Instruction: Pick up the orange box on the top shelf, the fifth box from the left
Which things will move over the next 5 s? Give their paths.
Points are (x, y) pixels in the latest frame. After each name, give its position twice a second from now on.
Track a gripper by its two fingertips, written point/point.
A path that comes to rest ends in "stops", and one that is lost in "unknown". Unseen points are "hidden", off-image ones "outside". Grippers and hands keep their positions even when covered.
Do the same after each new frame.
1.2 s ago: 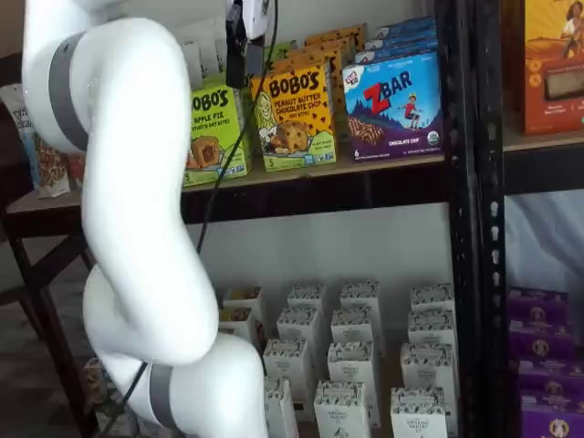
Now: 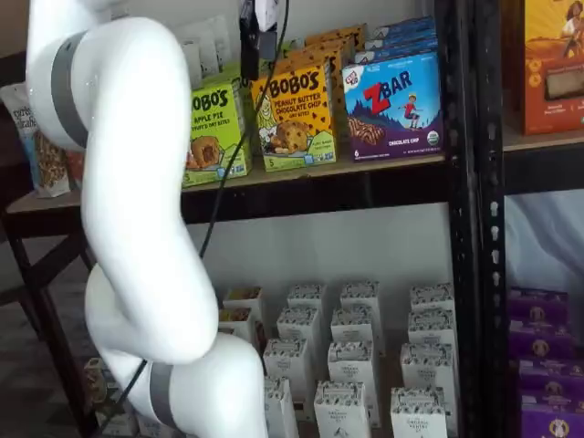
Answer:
gripper: (251, 75)/(268, 57) (272, 67)/(286, 44) (284, 67)/(297, 44) (287, 84)/(299, 62) (288, 98)/(300, 77) (292, 102)/(303, 81) (296, 106)/(307, 84) (299, 105)/(307, 87) (300, 105)/(307, 88) (299, 105)/(307, 89) (299, 104)/(304, 93)

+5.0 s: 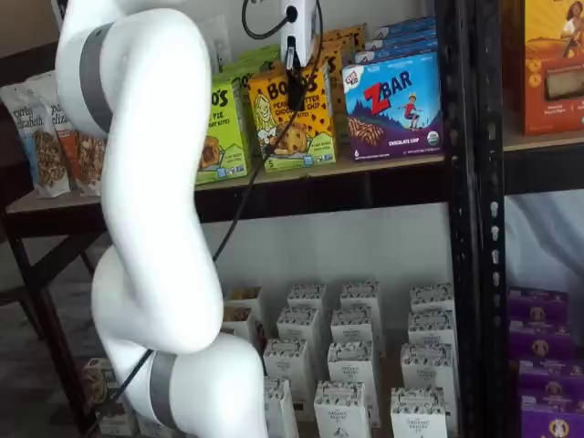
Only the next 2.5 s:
orange Bobo's peanut butter chocolate chip box: (293, 117) (289, 114) (285, 112) (281, 110) (274, 117) (268, 130)
gripper: (299, 104)/(304, 93) (295, 102)/(300, 92) (289, 96)/(294, 86) (286, 96)/(292, 83) (276, 101)/(282, 89) (270, 117)/(277, 105)

